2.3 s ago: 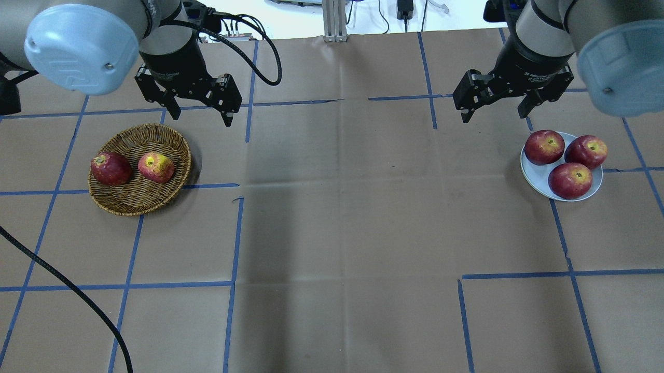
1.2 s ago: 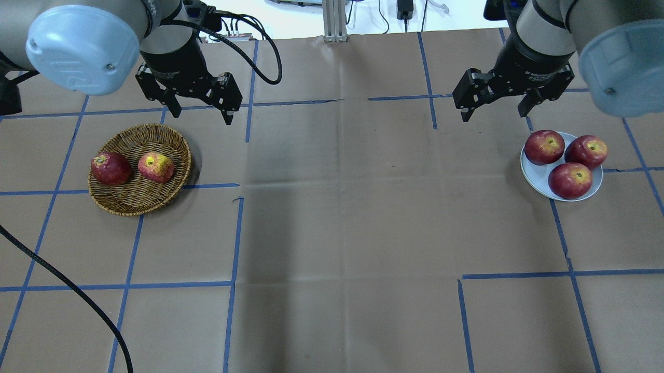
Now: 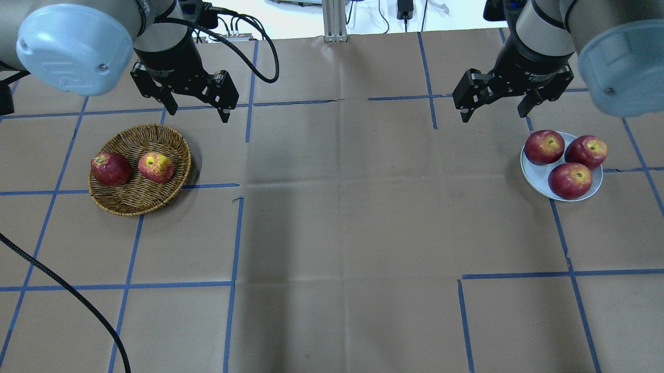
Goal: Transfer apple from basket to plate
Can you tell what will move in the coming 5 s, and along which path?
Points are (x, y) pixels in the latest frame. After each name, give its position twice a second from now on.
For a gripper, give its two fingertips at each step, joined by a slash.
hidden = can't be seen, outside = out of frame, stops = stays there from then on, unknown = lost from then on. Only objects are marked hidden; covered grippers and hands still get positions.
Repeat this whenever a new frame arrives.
red-yellow apple: (156, 167) (156, 167) (156, 167) (156, 167) (156, 167) (156, 167) (153, 159) (172, 137) (220, 127) (283, 137) (328, 151)
robot's left gripper: (177, 112)/(225, 118) (161, 110)/(208, 119) (121, 125)/(163, 134) (120, 144)/(158, 153) (125, 156)/(160, 165) (137, 165)/(169, 173) (142, 161)/(162, 166) (149, 135)/(170, 140) (210, 125)/(233, 129) (272, 132)/(294, 136) (318, 150)/(339, 154)

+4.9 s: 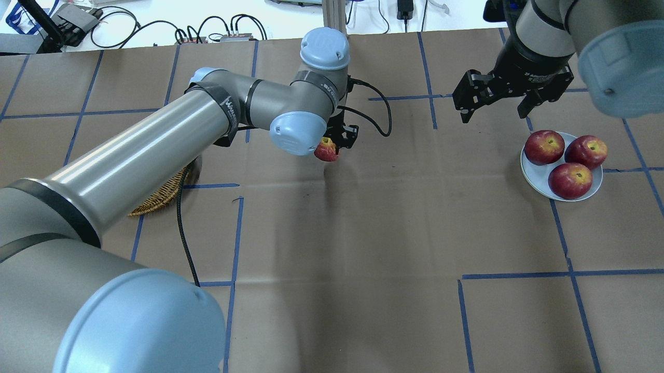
red-yellow apple: (327, 148) (331, 161) (334, 171) stops
robot's left gripper: (313, 146)/(334, 149) (324, 161)/(345, 165) (322, 172)/(343, 176) (318, 171)/(348, 176) (299, 144)/(338, 148) (214, 111)/(259, 114) (137, 112)/(189, 116) (128, 116)/(181, 119) (134, 120)/(187, 122) stops
robot's right gripper: (466, 118)/(518, 114) (466, 117)/(518, 114) (466, 117)/(518, 114) (466, 117)/(518, 114) (466, 117)/(518, 113) (465, 115)/(518, 112) (436, 116)/(487, 113) (356, 125)/(401, 124) (320, 145)/(359, 145) (318, 166)/(354, 165) (320, 172)/(354, 170)

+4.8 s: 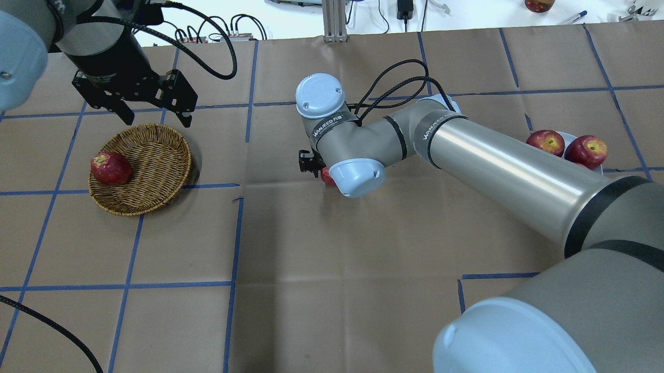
red-yellow apple: (334, 171) (344, 167) (393, 144) (448, 125) (545, 131) (585, 142) (583, 146) stops
robot's left gripper: (135, 121)/(187, 123) (137, 122)/(189, 124) (136, 116)/(188, 118) (135, 115)/(187, 116) (137, 120)/(189, 122) (133, 117)/(186, 119) (127, 116)/(181, 118) (122, 121)/(177, 124) (122, 125)/(176, 128) (125, 124)/(178, 127) (135, 128)/(188, 131)
robot's right gripper: (320, 172)/(355, 171) (326, 169)/(349, 169) (348, 144)/(371, 144) (437, 125)/(463, 124) (538, 130)/(563, 125) (570, 145)/(595, 140) (568, 149)/(592, 144) (564, 148)/(599, 140) (568, 121)/(611, 111) (526, 108)/(574, 101) (468, 124)/(519, 118)

